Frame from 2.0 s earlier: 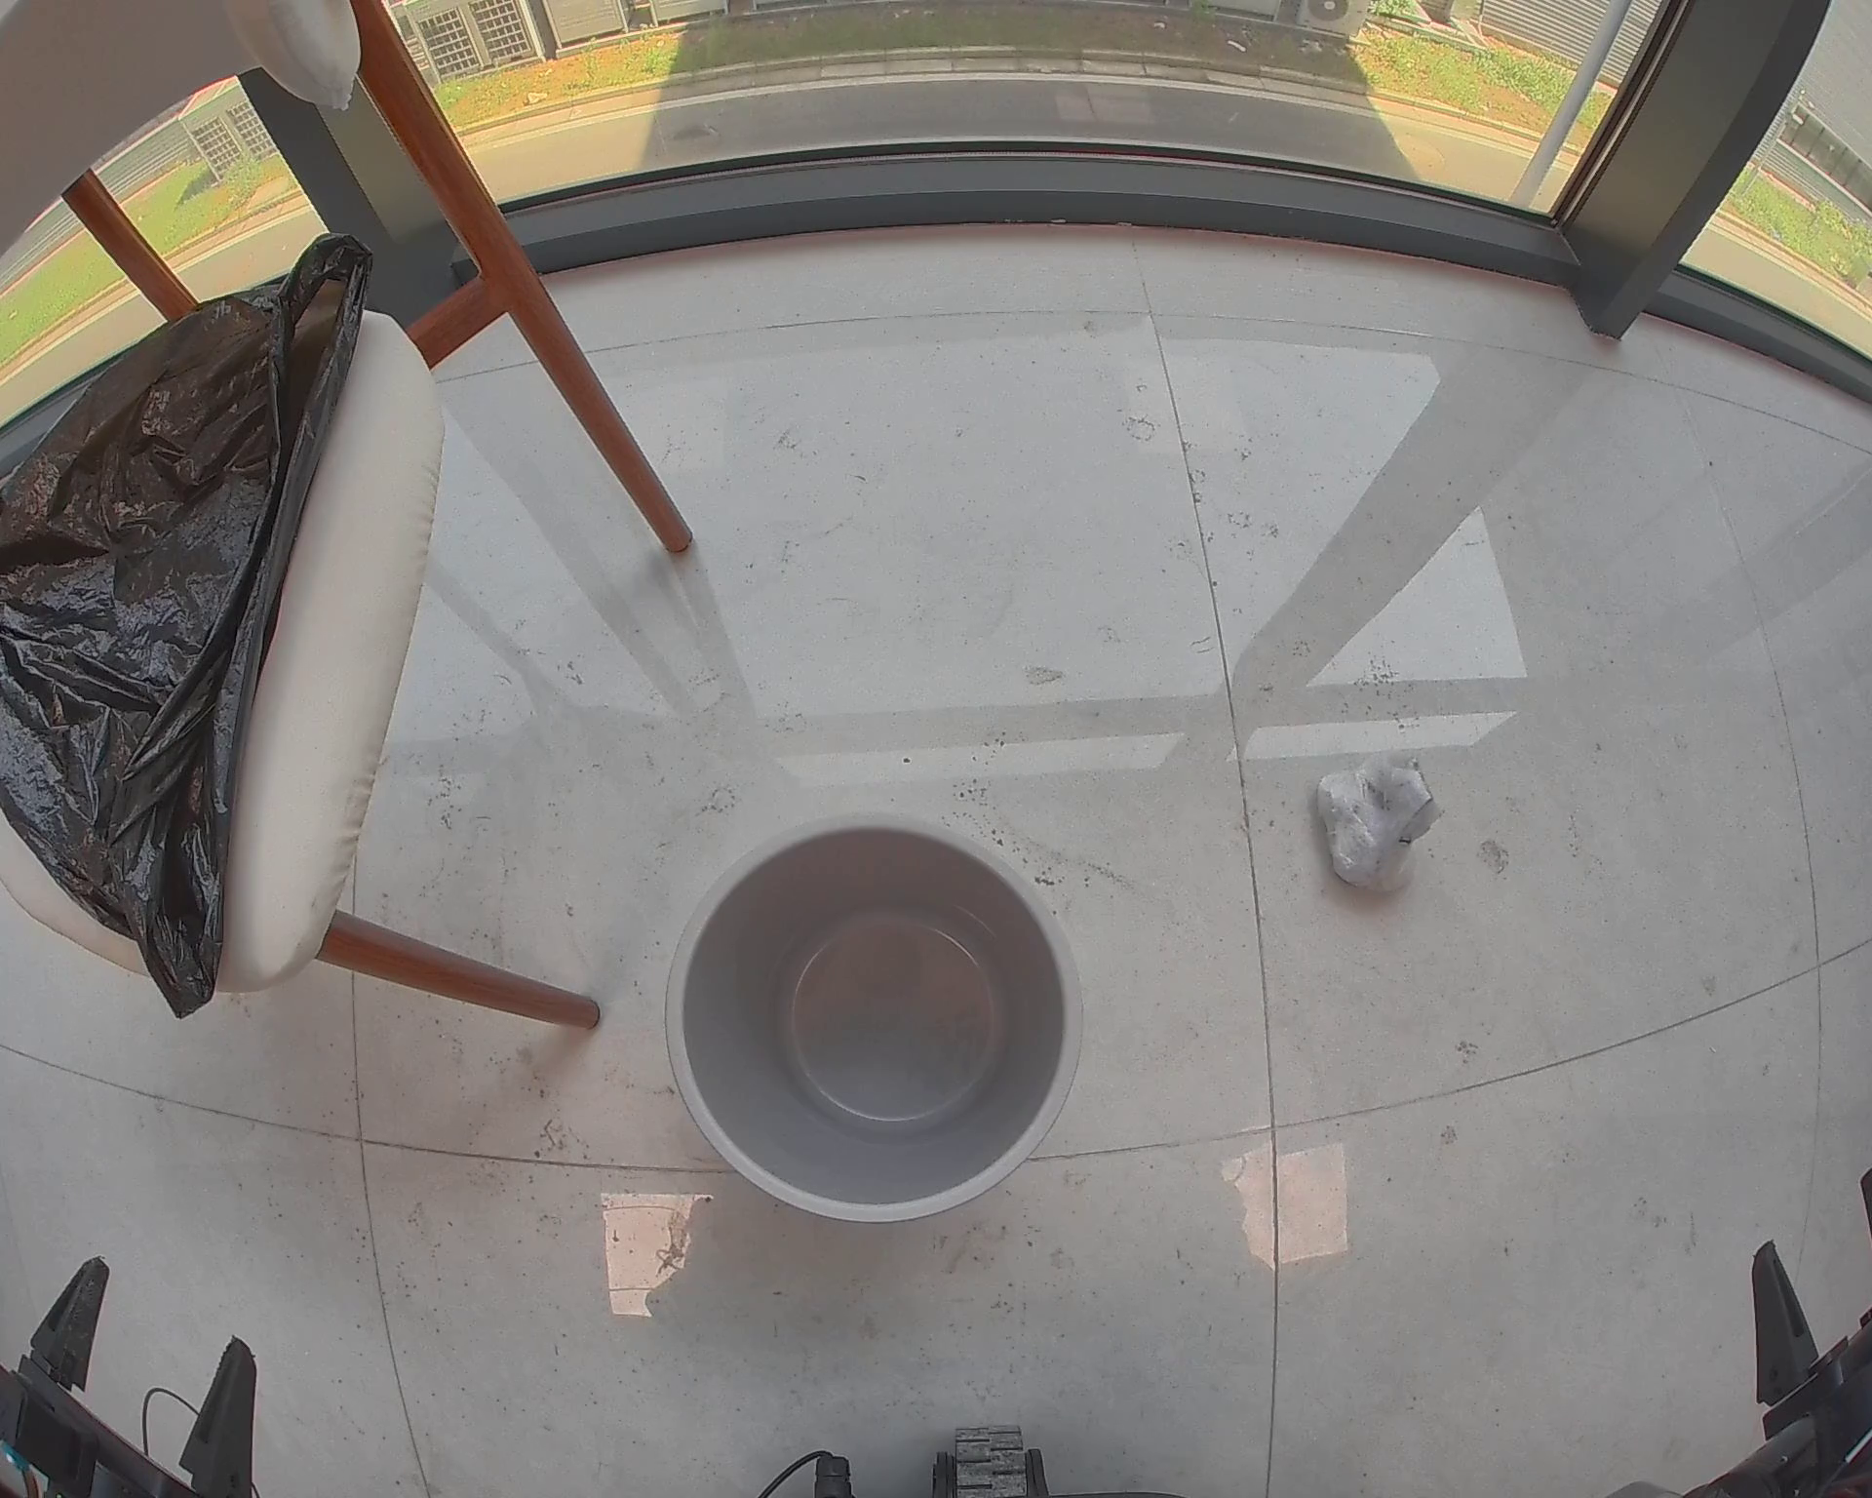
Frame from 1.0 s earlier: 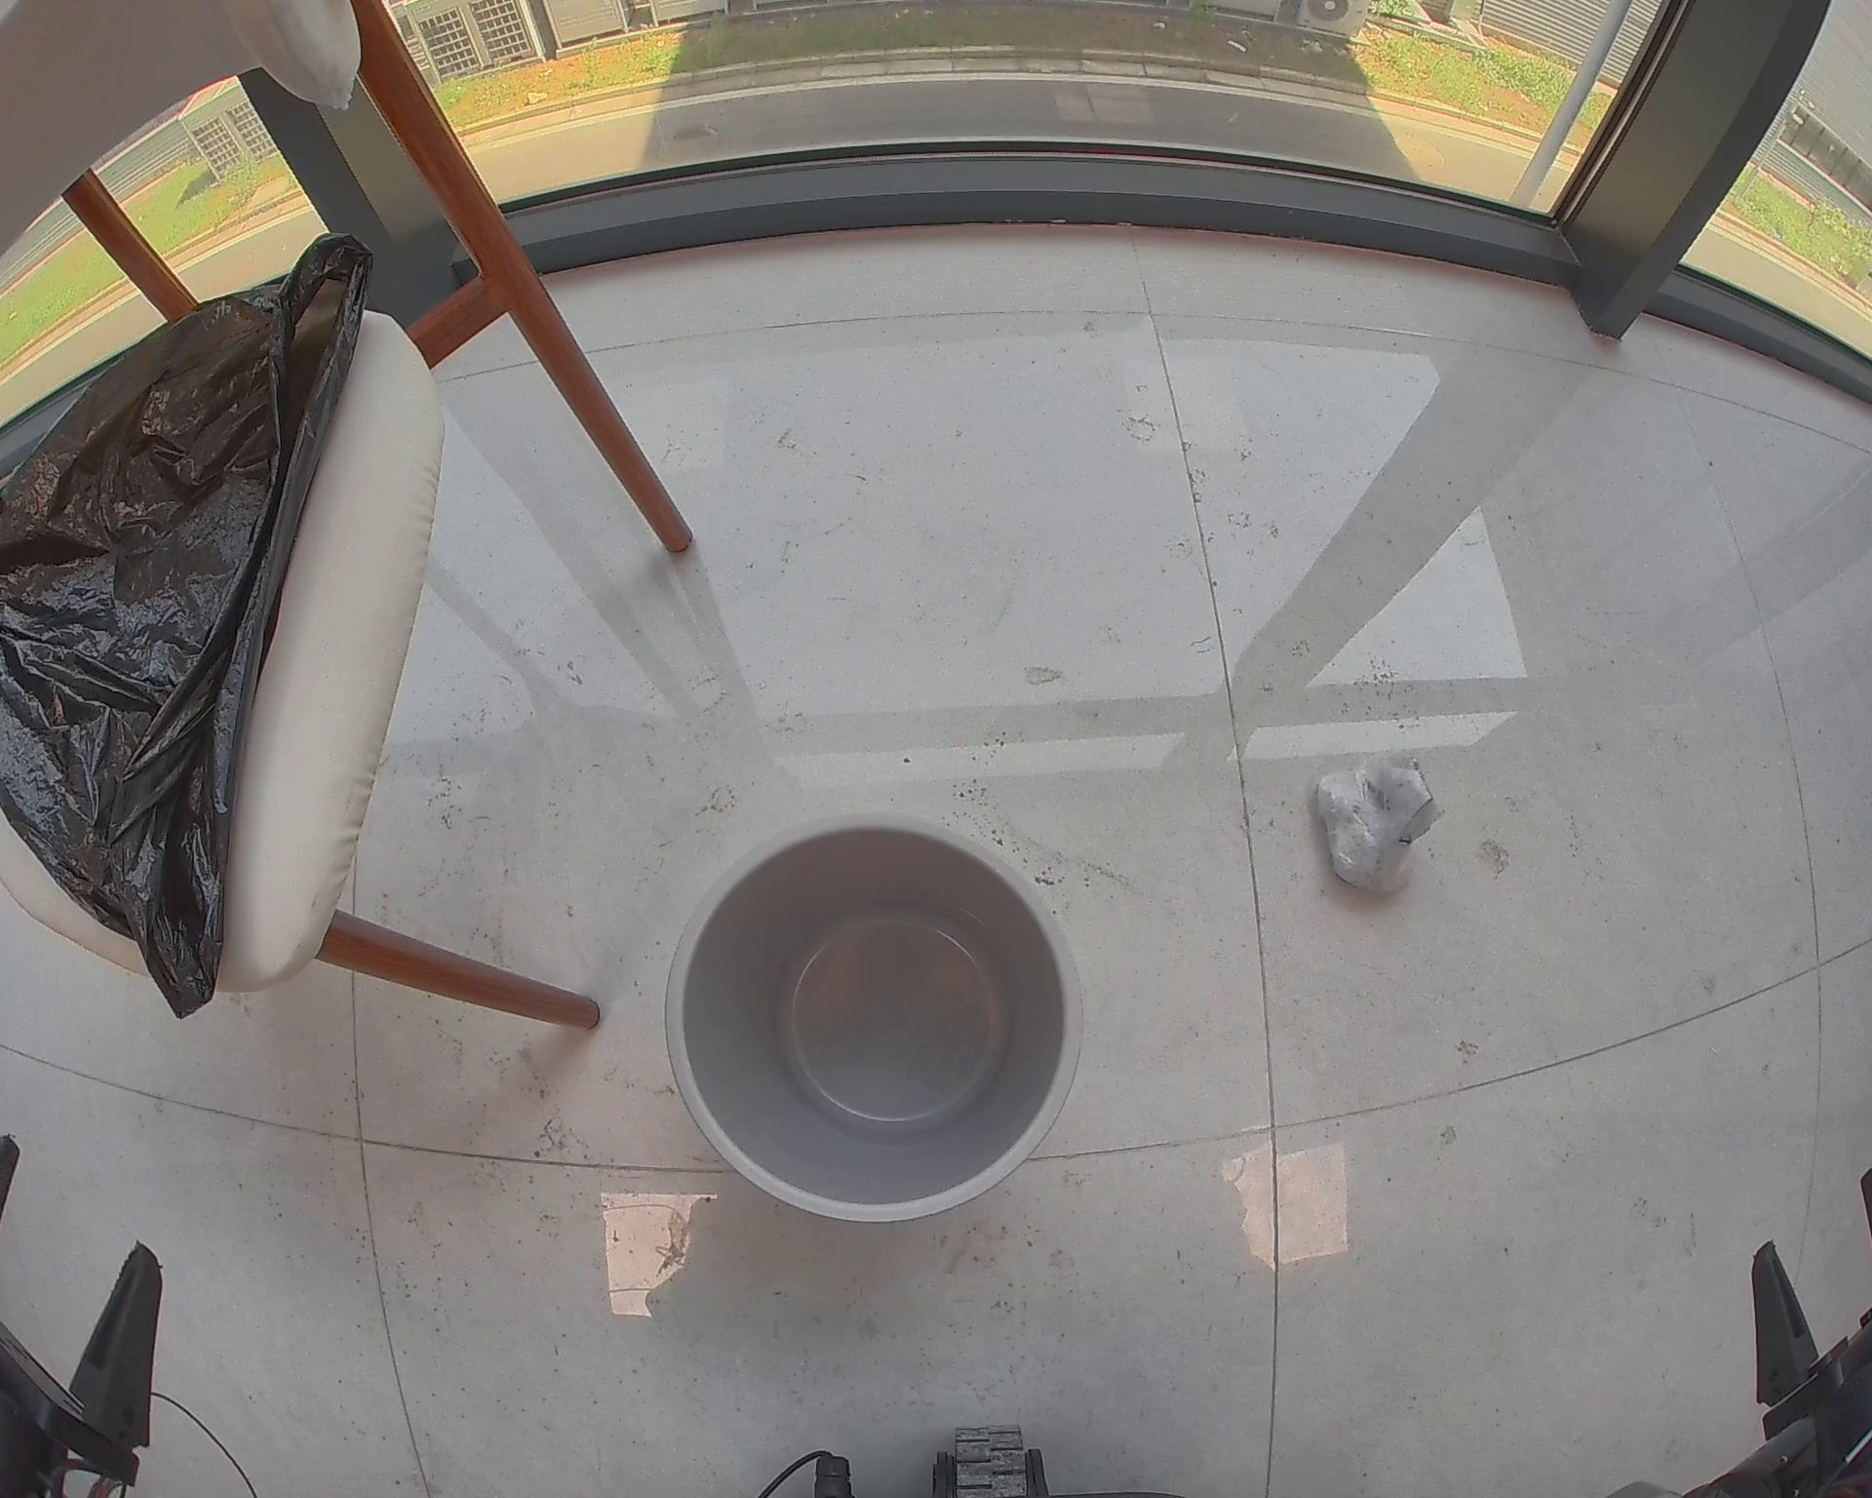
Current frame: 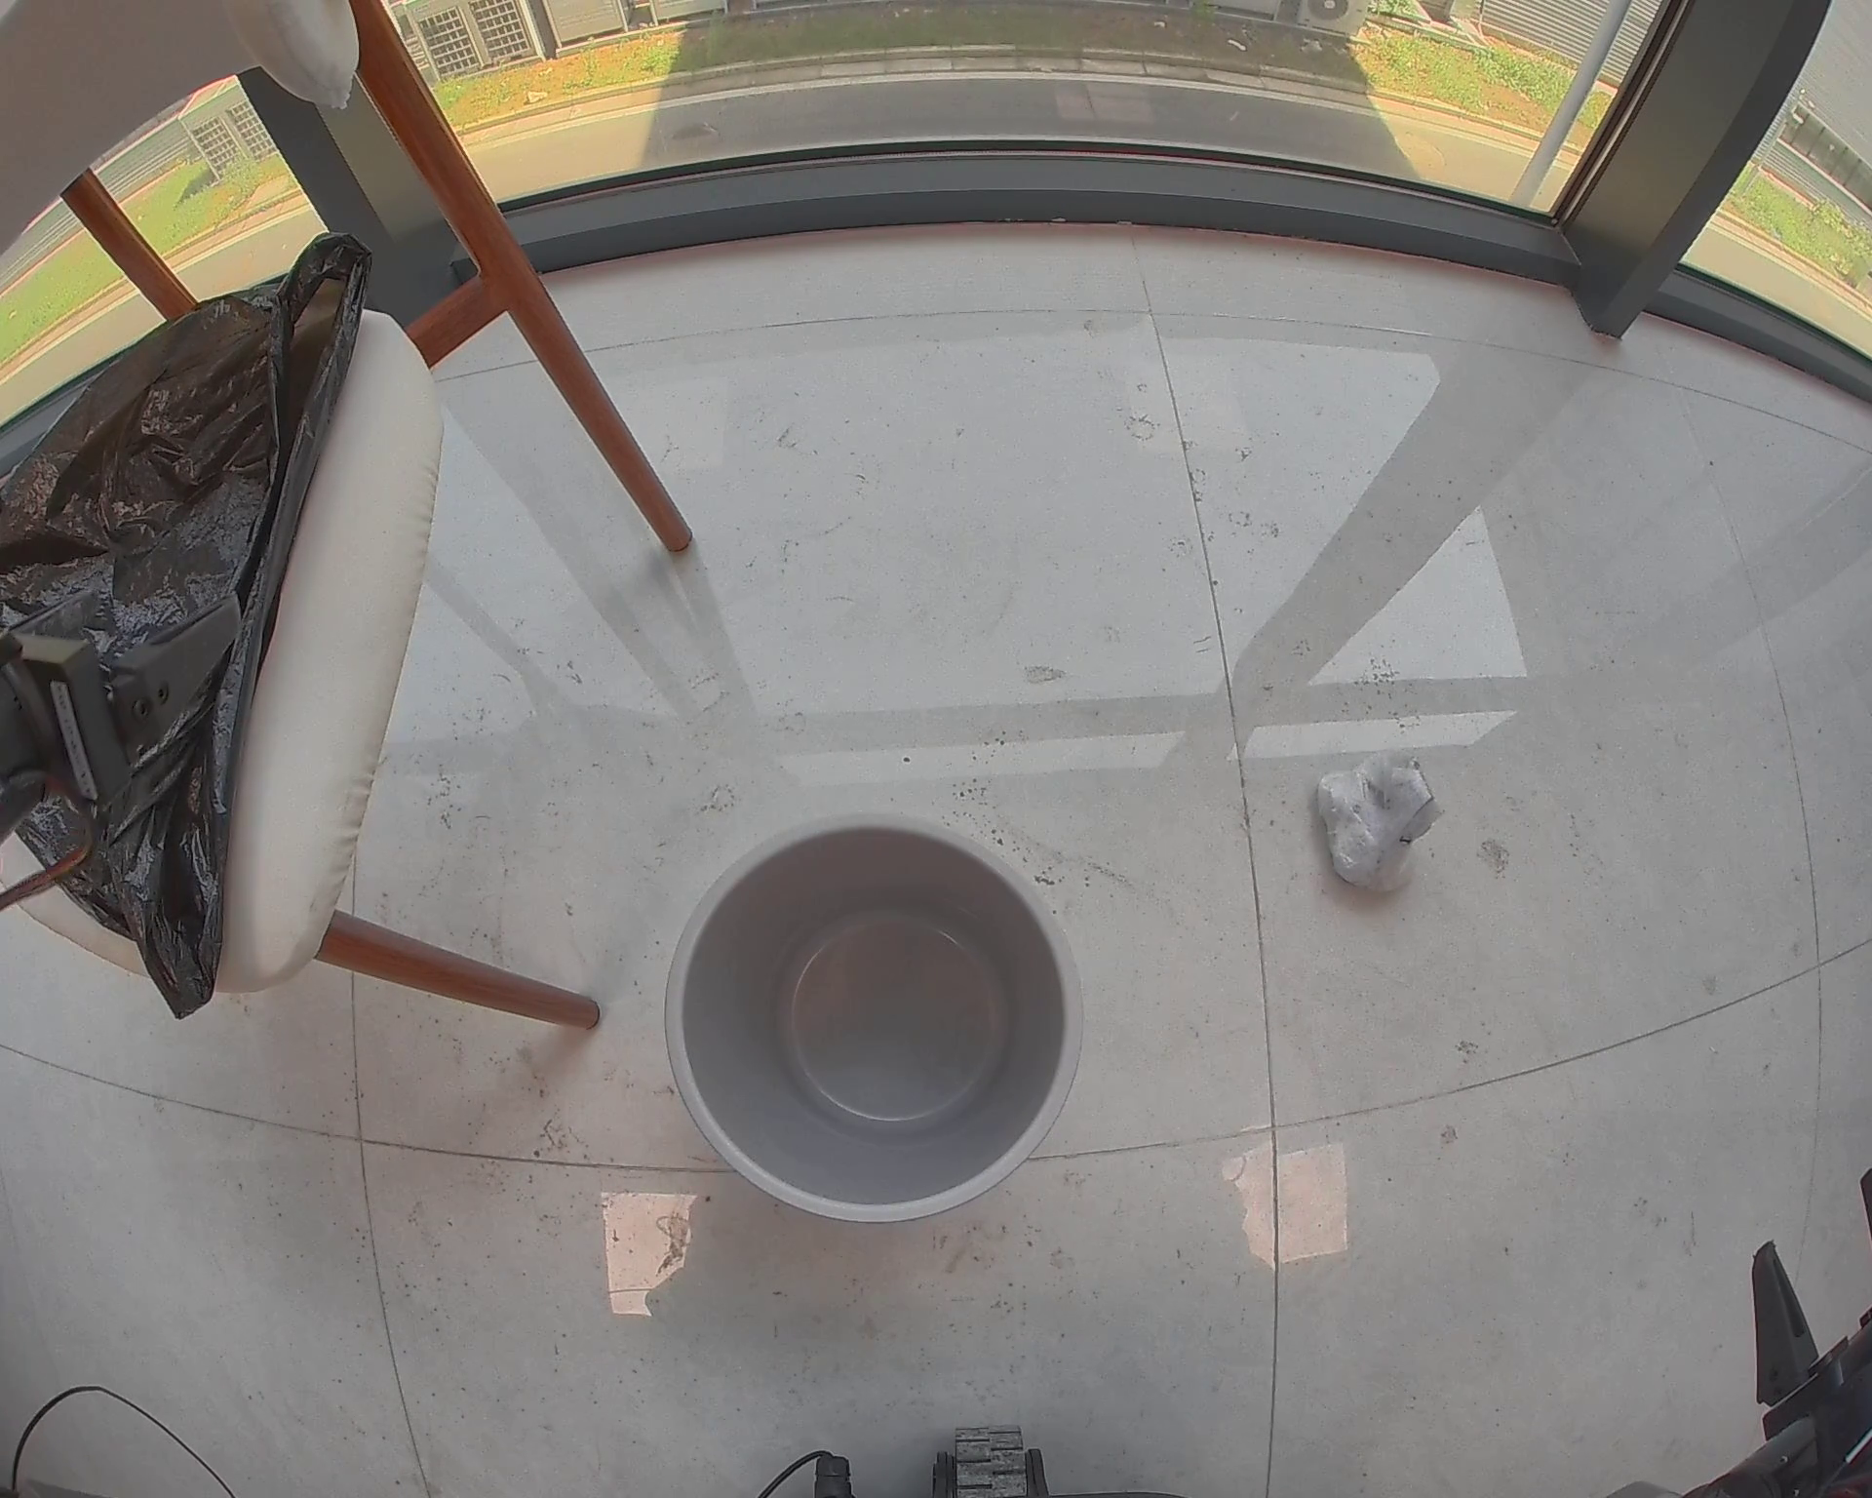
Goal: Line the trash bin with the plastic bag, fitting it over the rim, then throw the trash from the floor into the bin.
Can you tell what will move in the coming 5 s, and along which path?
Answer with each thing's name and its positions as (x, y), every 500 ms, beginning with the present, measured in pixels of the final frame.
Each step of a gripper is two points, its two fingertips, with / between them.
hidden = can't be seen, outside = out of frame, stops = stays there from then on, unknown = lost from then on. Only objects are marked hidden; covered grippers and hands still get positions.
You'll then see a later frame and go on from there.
black plastic bag: (152, 600) (152, 600) (152, 600) (152, 617) (196, 684) (295, 733) (435, 791) (659, 938) (891, 1101) (1007, 1172) (951, 1103)
robot's left gripper: (89, 606)/(223, 611) (175, 540)/(310, 542) (253, 532)/(295, 533) (286, 595)/(294, 595) (318, 645)/(324, 646) (438, 644)/(443, 643) (611, 863)/(617, 868) (781, 1164)/(788, 1178) (1074, 1366)/(1083, 1384) (1066, 1304)/(1075, 1320) (938, 1022)/(947, 1036)

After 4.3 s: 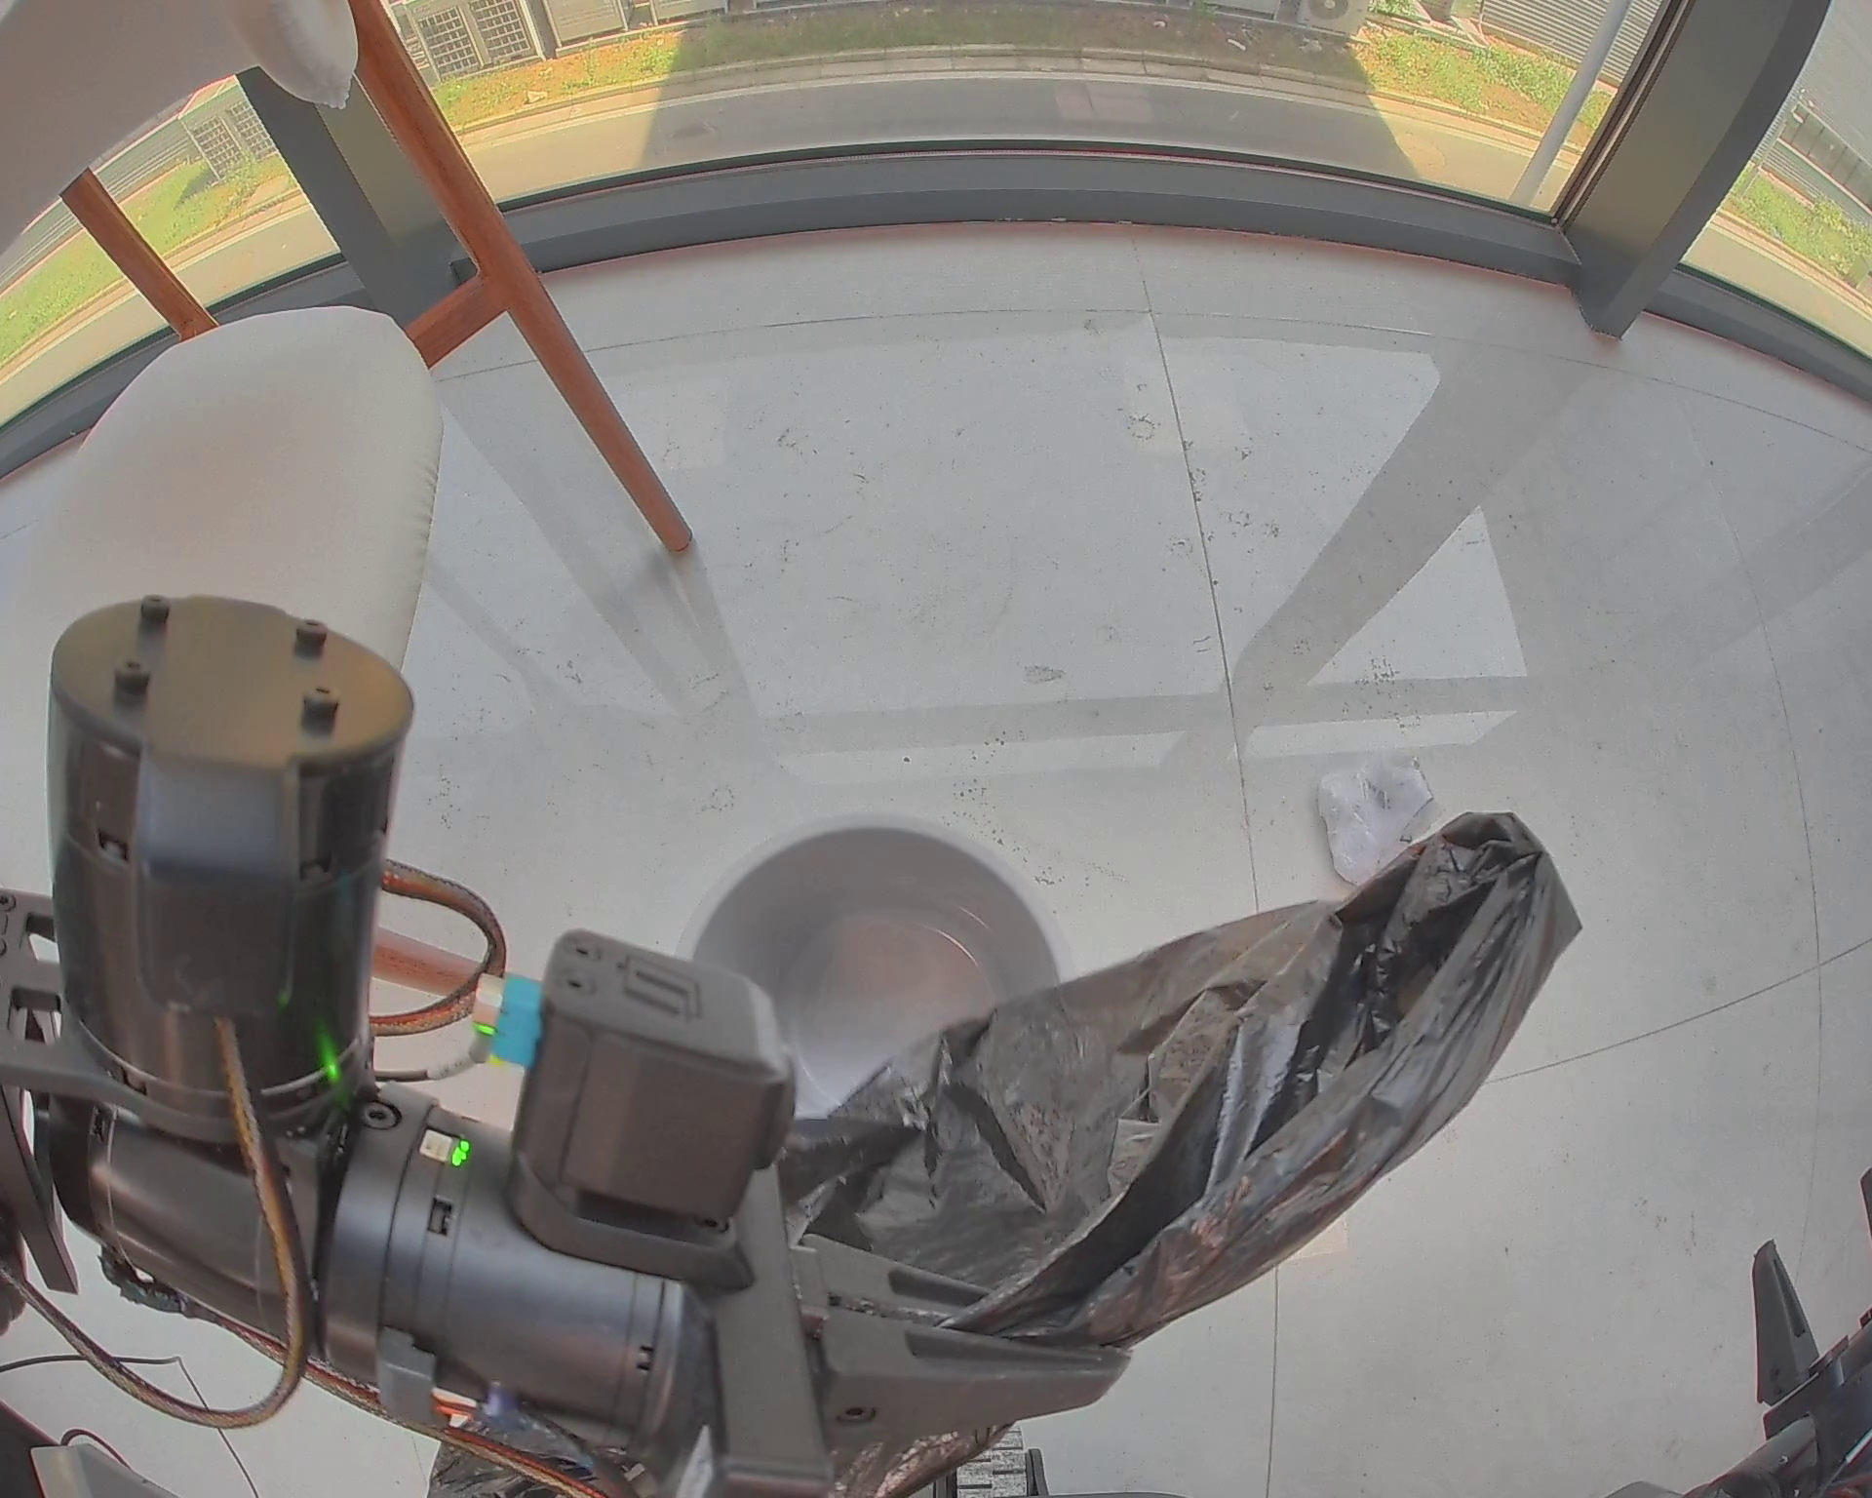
black plastic bag: (1030, 1200) (973, 1131) (917, 1062) (870, 1016) (854, 1036) (833, 1027) (813, 1012) (828, 1021) (831, 1024) stops
robot's left gripper: (1105, 1348)/(1114, 1364) (963, 1143)/(971, 1158) (914, 1081)/(923, 1094) (951, 1023)/(959, 1033) (912, 1041)/(921, 1050) (865, 1031)/(874, 1040) (837, 1009)/(846, 1018) stops
robot's right gripper: (1765, 1252)/(1864, 1185) (1765, 1252)/(1864, 1185) (1765, 1252)/(1864, 1185) (1766, 1251)/(1865, 1184) outside (1602, 791)/(1659, 813) (1232, 797)/(1368, 818) (1052, 752)/(1218, 774) (1023, 797)/(1191, 811) (975, 798)/(1147, 808) (1045, 832)/(1055, 832)

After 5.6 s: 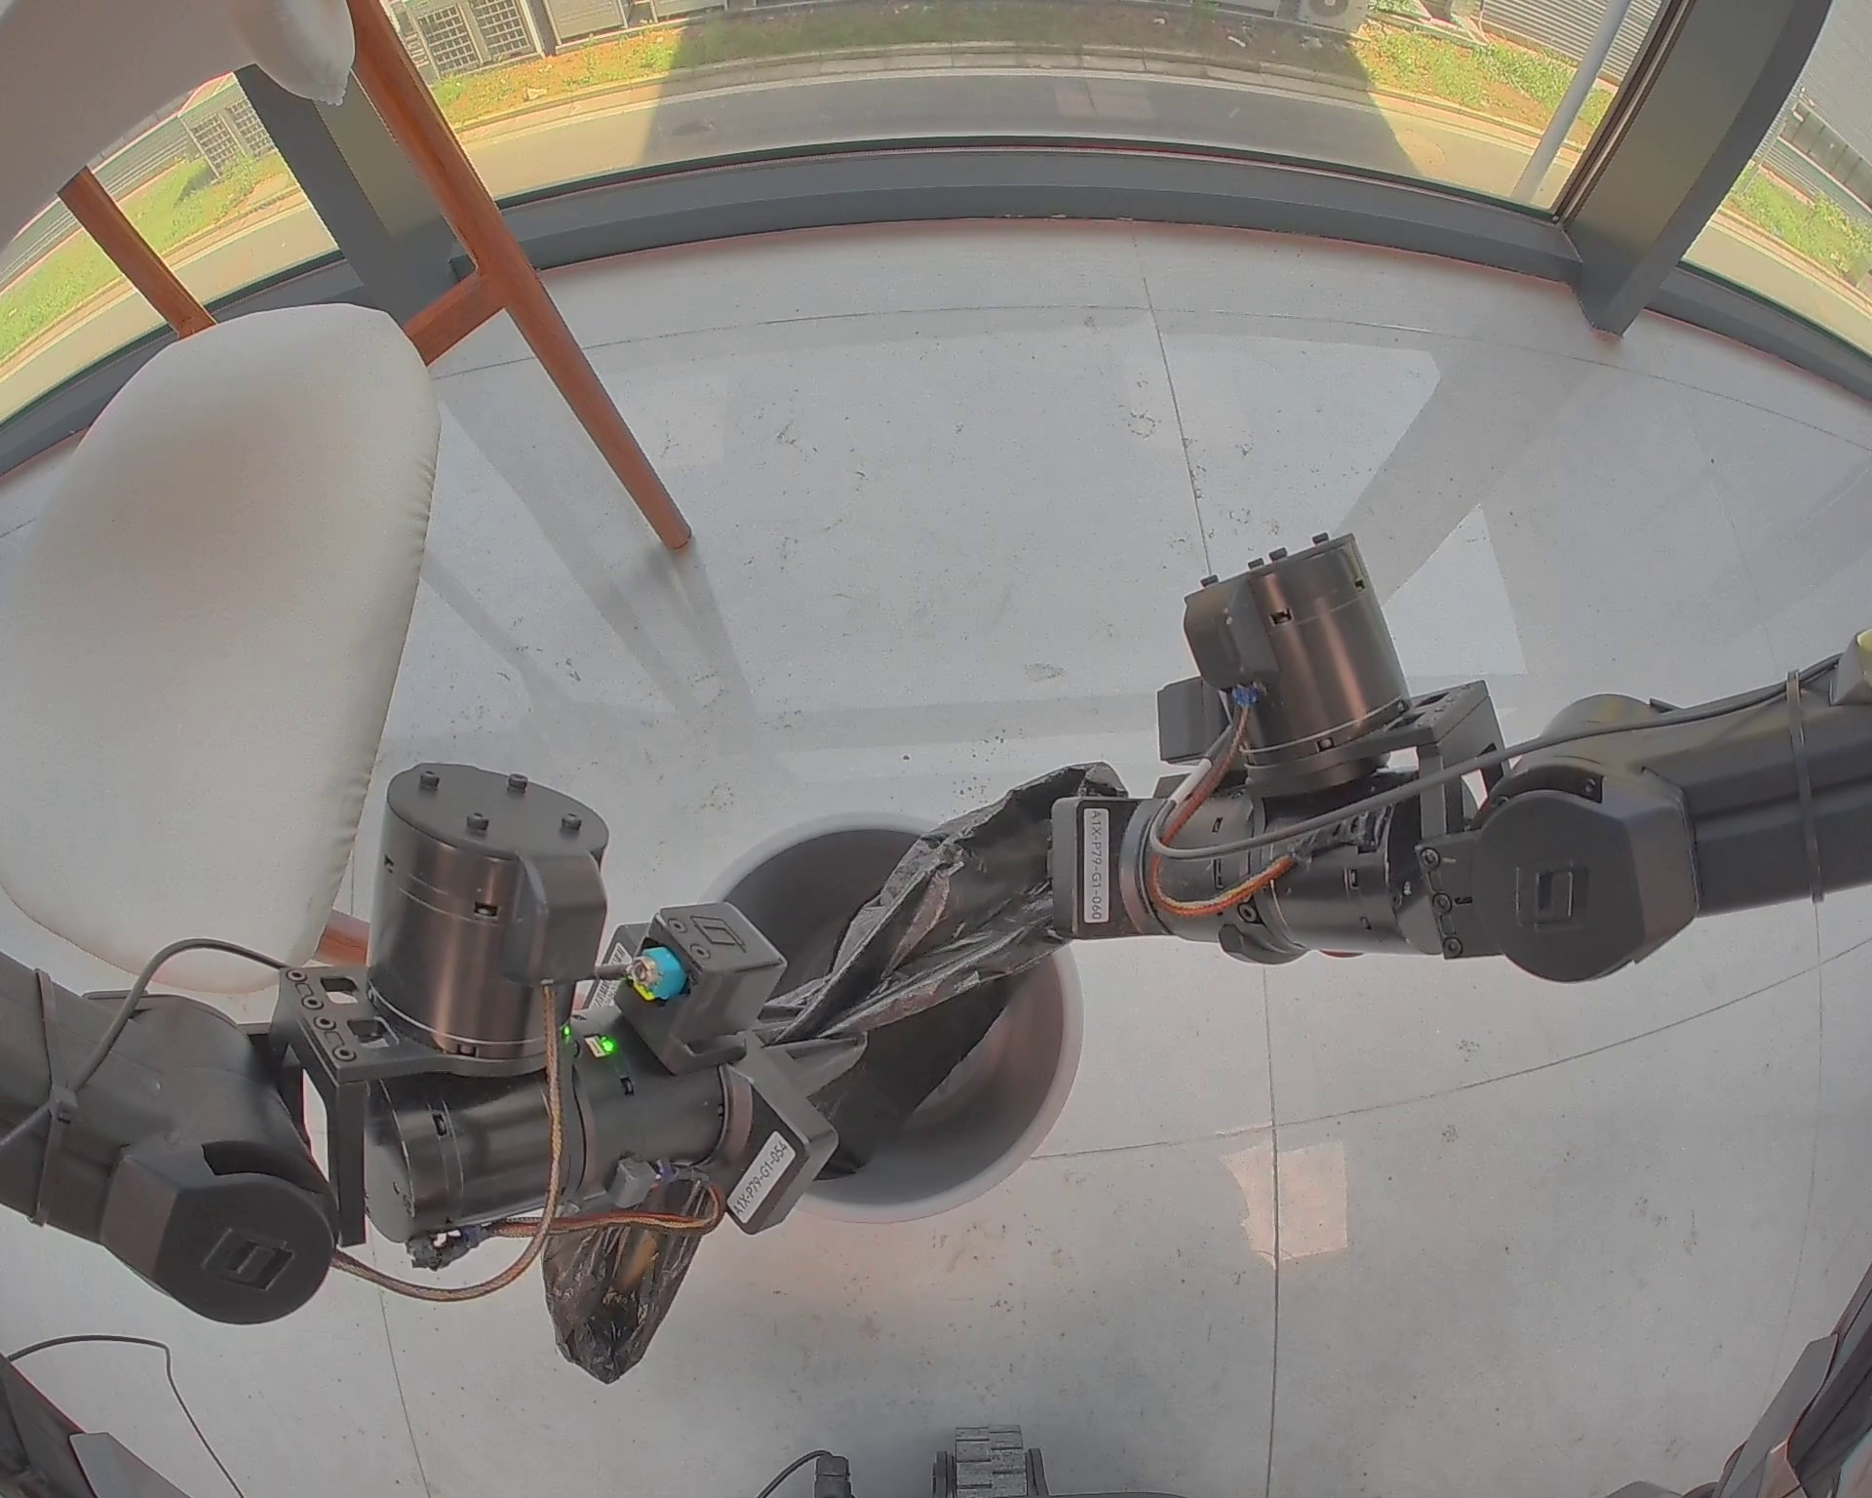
black plastic bag: (848, 1047) (901, 1045) (901, 1045) (894, 1039) (857, 1009) (866, 986) (872, 1047) (866, 1030) (869, 986) stops
robot's left gripper: (833, 1025)/(847, 1038) (786, 982)/(940, 1122) (828, 1005)/(938, 1101) (878, 1030)/(885, 1035) (825, 847)/(832, 850) (840, 785)/(847, 788) (898, 890)/(905, 894) (879, 849)/(886, 852) (853, 779)/(860, 781) (855, 773)/(862, 775) (856, 764)/(863, 766)
robot's right gripper: (1057, 869)/(1066, 869) (1078, 879)/(1087, 879) (1079, 879)/(1088, 879) (1083, 871)/(1092, 871) (1096, 897)/(1105, 897) (1151, 940)/(1159, 937) (1131, 991)/(1139, 988) (1086, 1006)/(1220, 952) (1157, 965)/(1312, 936) (1004, 1089)/(1172, 1122) (984, 1080)/(1145, 1116)

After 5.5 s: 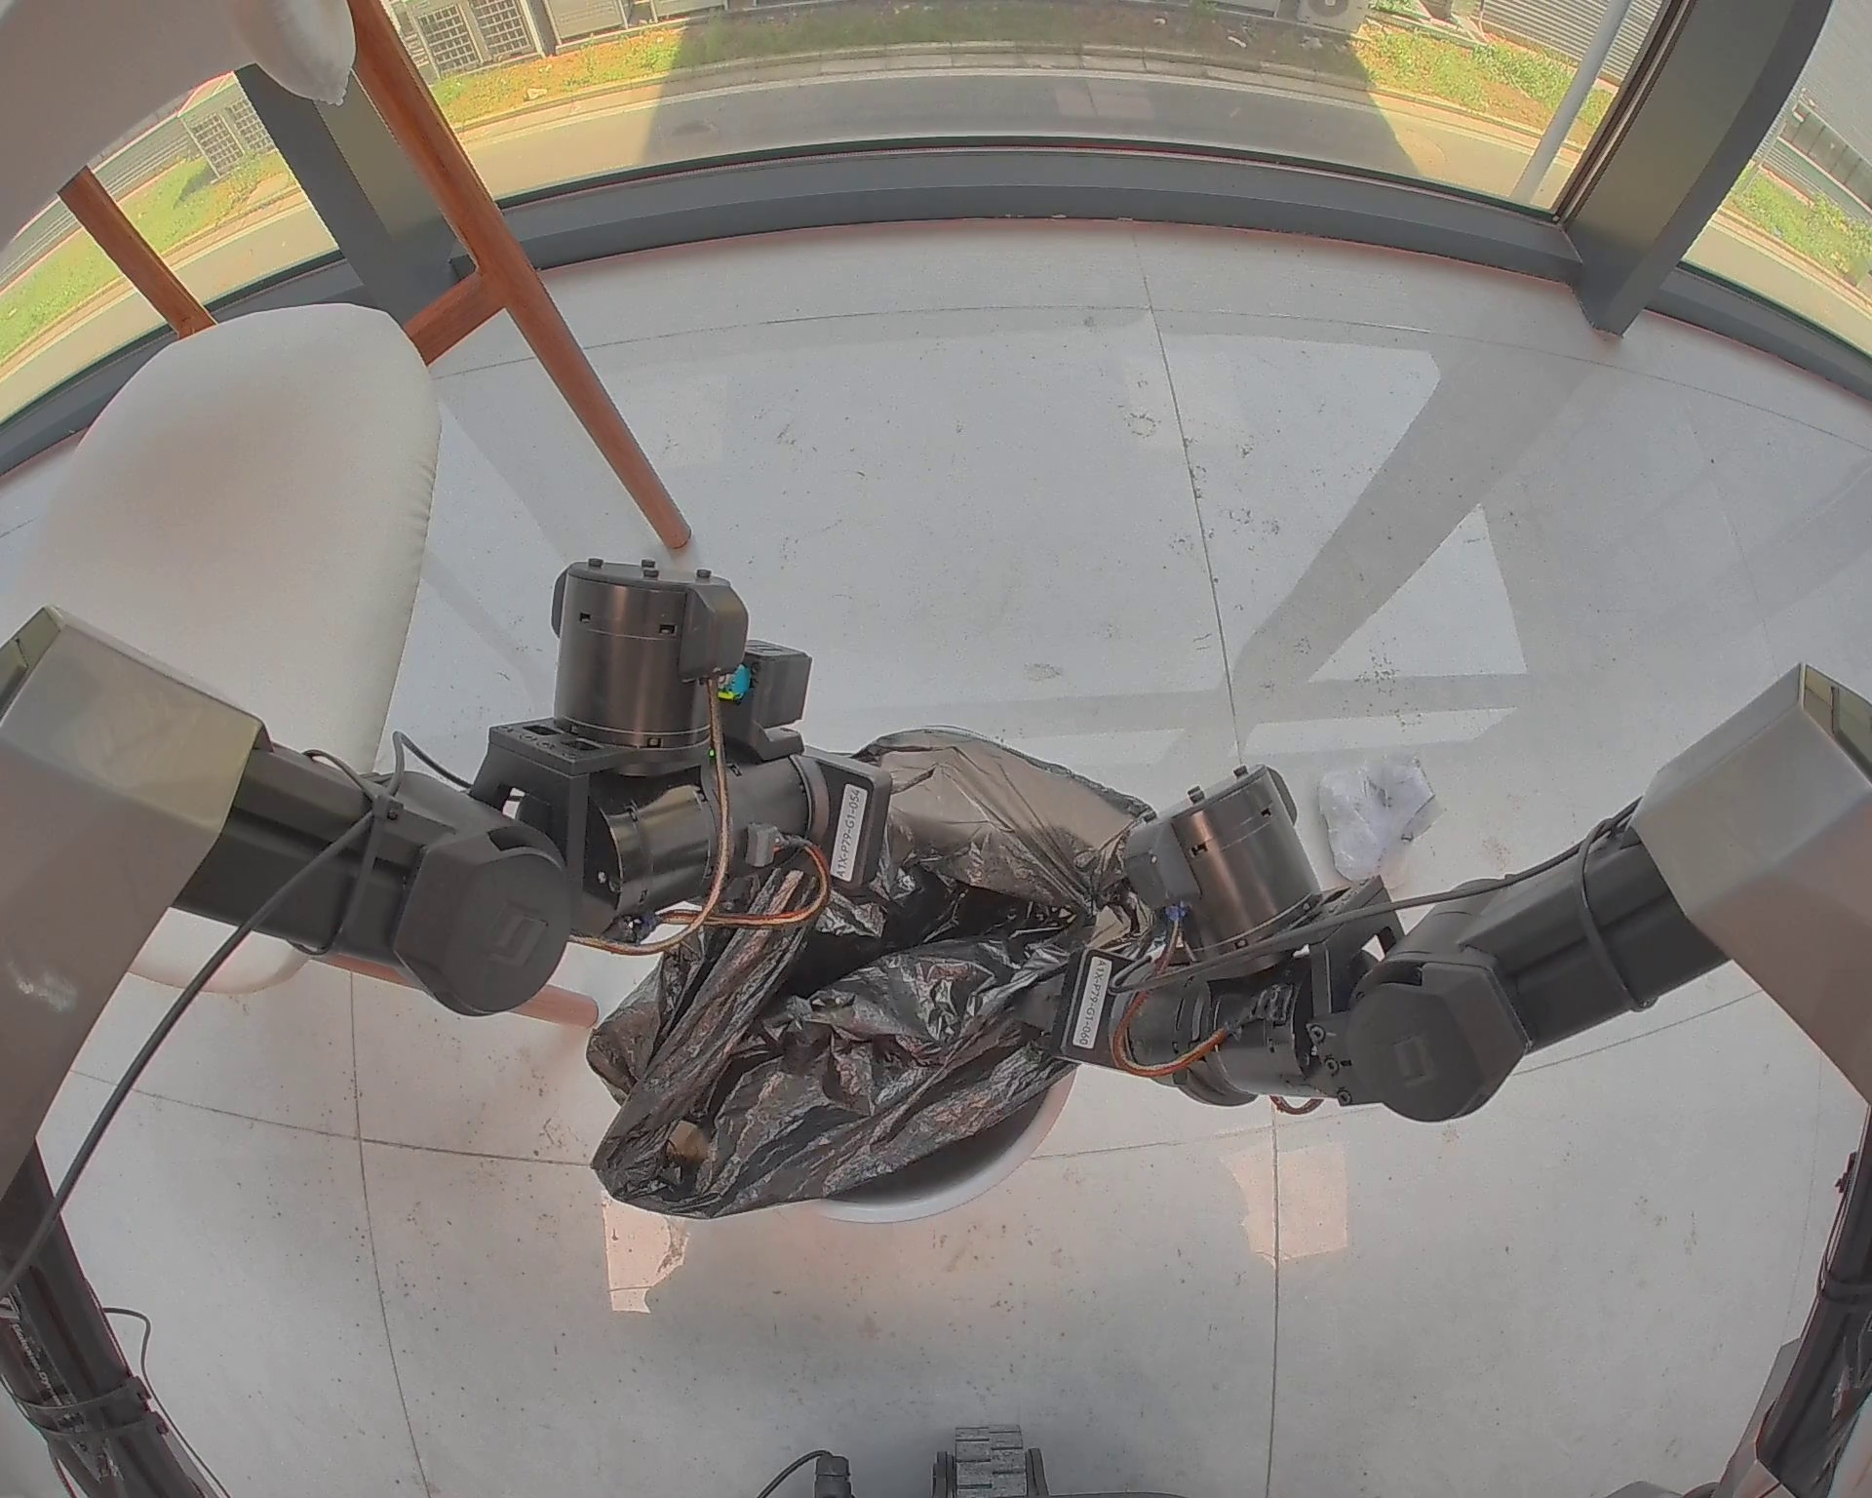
black plastic bag: (860, 977) (857, 968) (880, 1009) (898, 996) (916, 983) stops
robot's left gripper: (856, 767)/(863, 769) (855, 766)/(862, 768) (811, 715)/(818, 717) (777, 682)/(784, 684) (775, 716)/(781, 717) (770, 718)/(779, 721) (680, 675)/(823, 712) (629, 758)/(782, 810) (696, 898)/(850, 976) (726, 935)/(873, 1009) (809, 990)/(823, 998)
robot's right gripper: (1025, 1011)/(1133, 1040) (1069, 996)/(1077, 998) (1150, 1137)/(1157, 1138) (1151, 1138)/(1158, 1138) (1103, 1094)/(1246, 1099) (1157, 972)/(1308, 991) (1138, 943)/(1291, 912) (1095, 906)/(1249, 880) (1090, 918)/(1244, 891) (1092, 913)/(1245, 886) (1096, 903)/(1249, 879)

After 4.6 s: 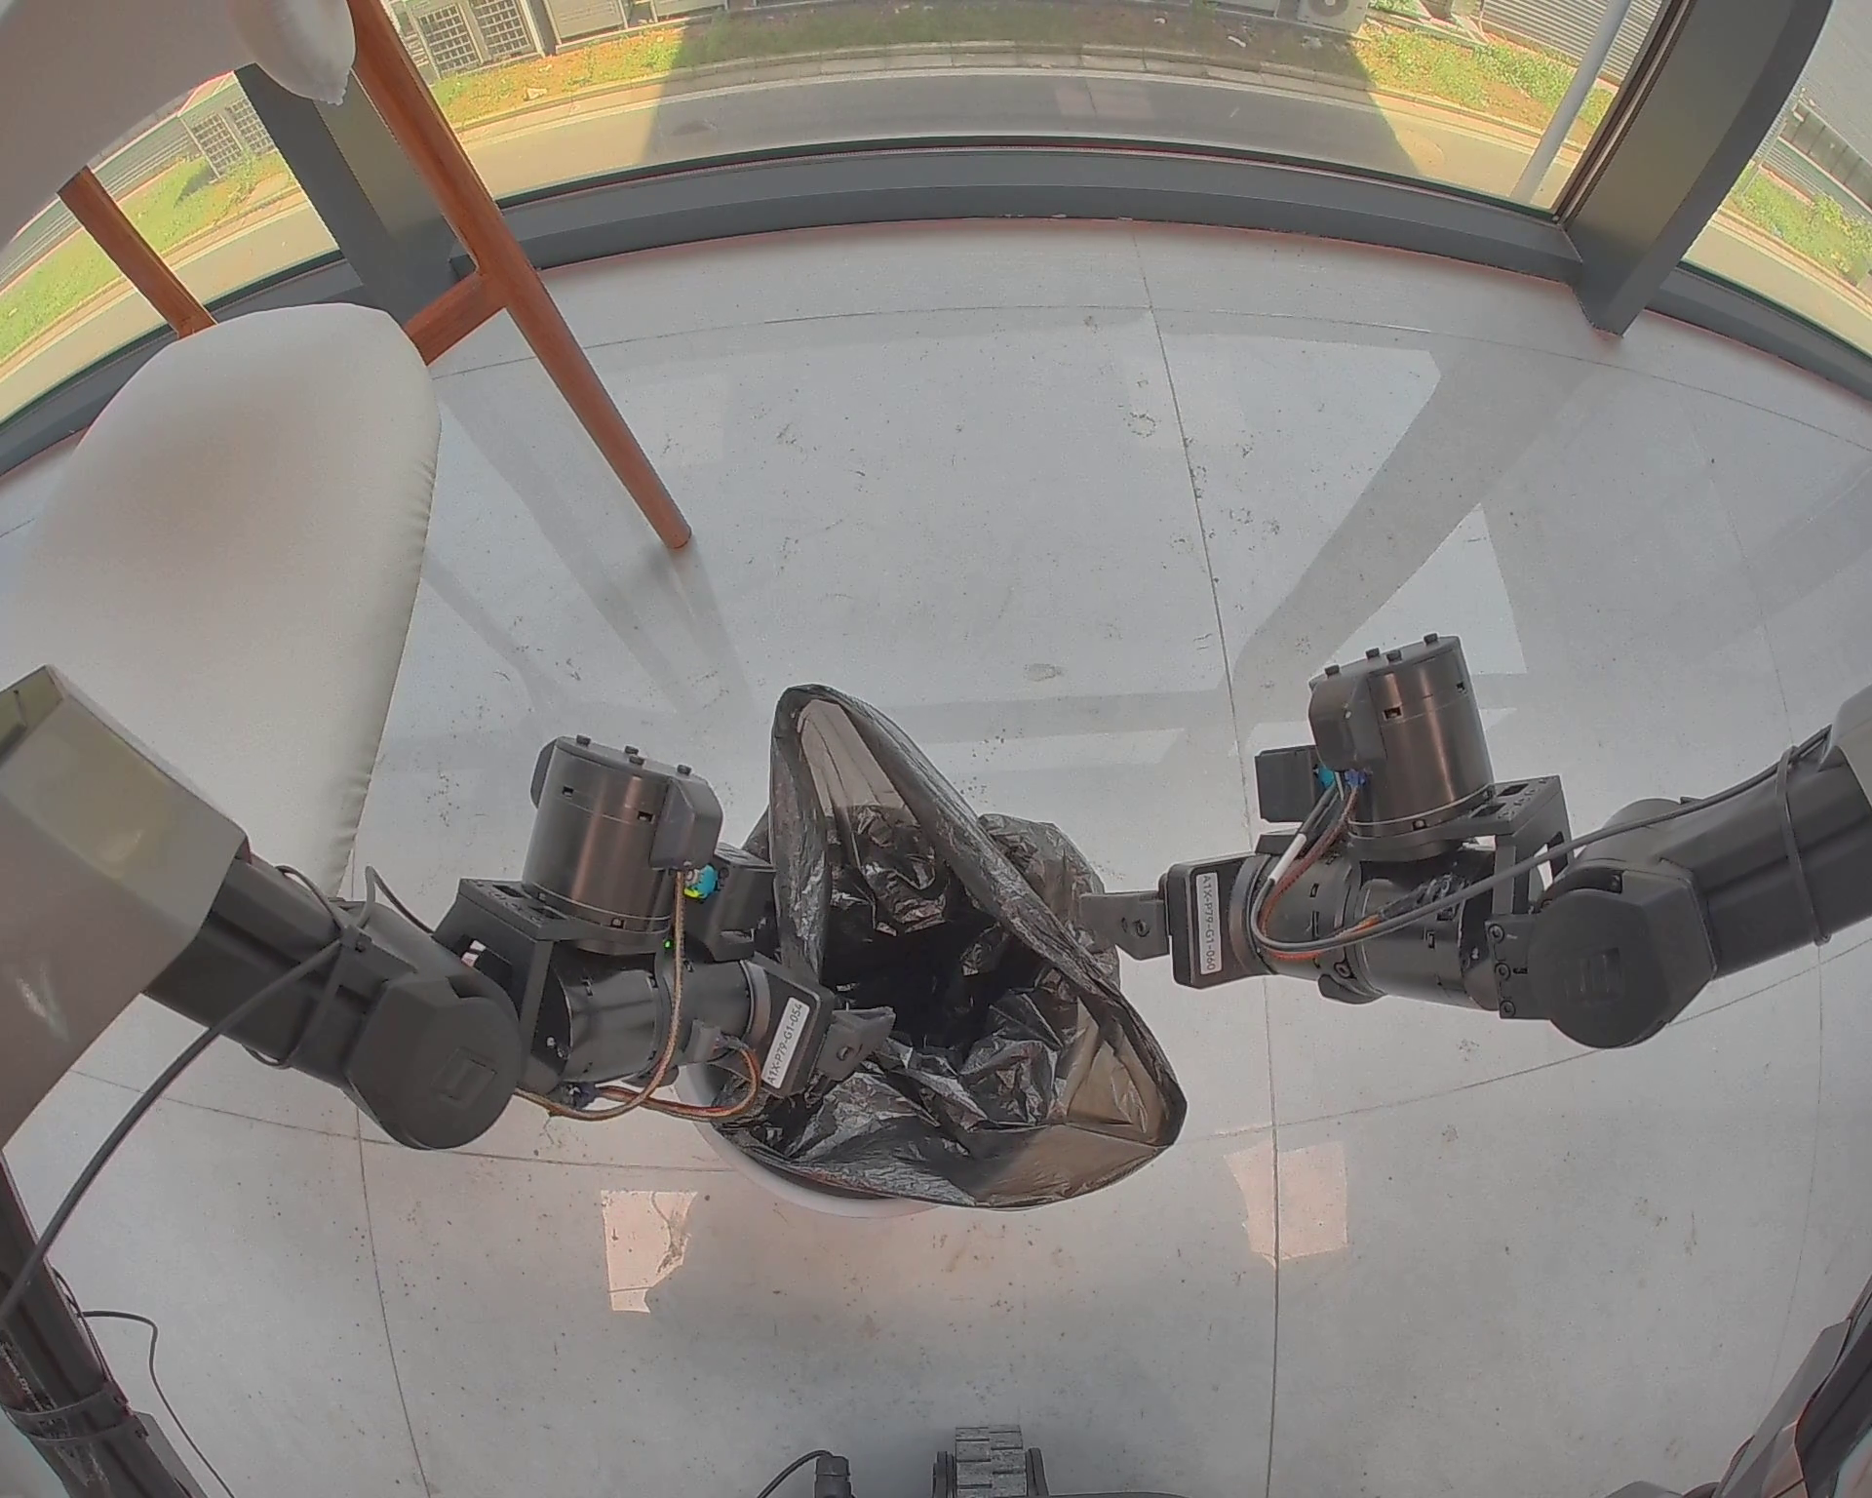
black plastic bag: (921, 977) (921, 980) (921, 974) (921, 971) (921, 971) (907, 954) (899, 951) stops
robot's left gripper: (728, 943)/(875, 1017) (814, 997)/(820, 1000) (813, 979)/(819, 982) (811, 968)/(817, 971) (805, 960)/(812, 963) (745, 945)/(752, 948) (642, 927)/(648, 929) (595, 916)/(602, 917) (593, 933)/(599, 935) (601, 953)/(609, 955) (538, 917)/(682, 955)
robot's right gripper: (1093, 911)/(1246, 885) (1096, 903)/(1249, 877) (1027, 905)/(1178, 854) (992, 916)/(1145, 859) (981, 974)/(1094, 917) (1039, 875)/(1045, 873) (1102, 837)/(1109, 835) (1103, 838)/(1109, 836) (1094, 856)/(1103, 852) (1056, 927)/(1203, 877) (1132, 955)/(1281, 900)

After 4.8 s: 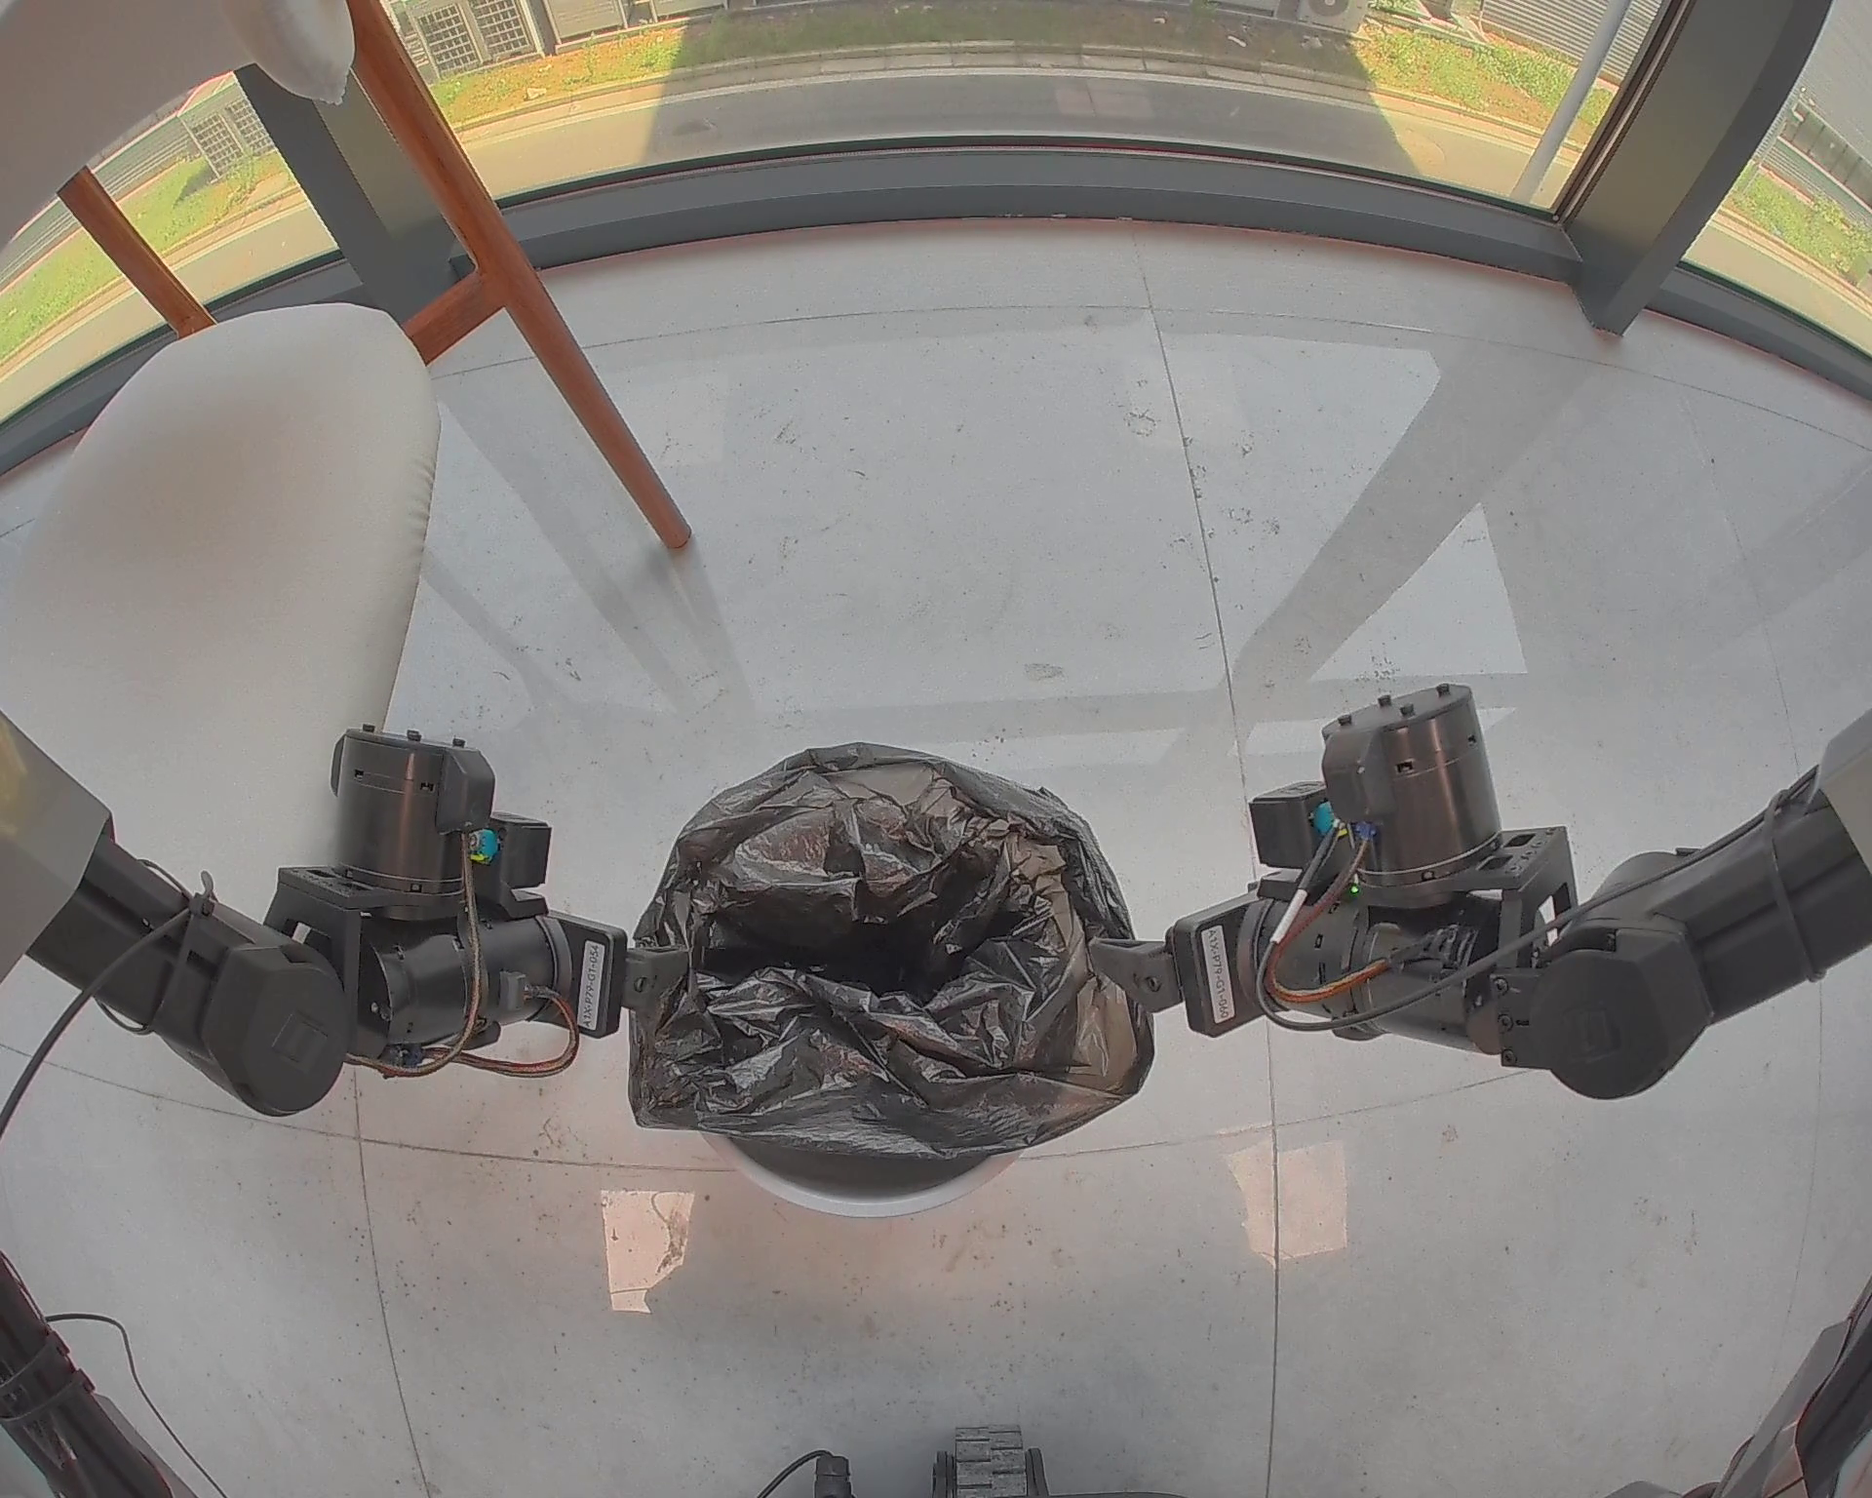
robot's left gripper: (542, 923)/(671, 957) (536, 984)/(689, 1013) (584, 1097)/(735, 1034) (693, 1171)/(828, 1069) (742, 1174)/(862, 1062) (779, 1161)/(871, 1072) (811, 1136)/(817, 1131) (763, 1229)/(768, 1225) (767, 1296)/(851, 1236) (736, 1302)/(869, 1201) (713, 1263)/(839, 1151)
robot's right gripper: (1100, 954)/(1248, 900) (1176, 957)/(1325, 900) (1209, 953)/(1356, 899) (1221, 959)/(1367, 906) (1221, 965)/(1367, 910) (1226, 955)/(1372, 902) (1229, 947)/(1375, 895) (1228, 953)/(1374, 901) (1229, 986)/(1374, 929) (1157, 1037)/(1306, 983) (1033, 1065)/(1190, 1039)

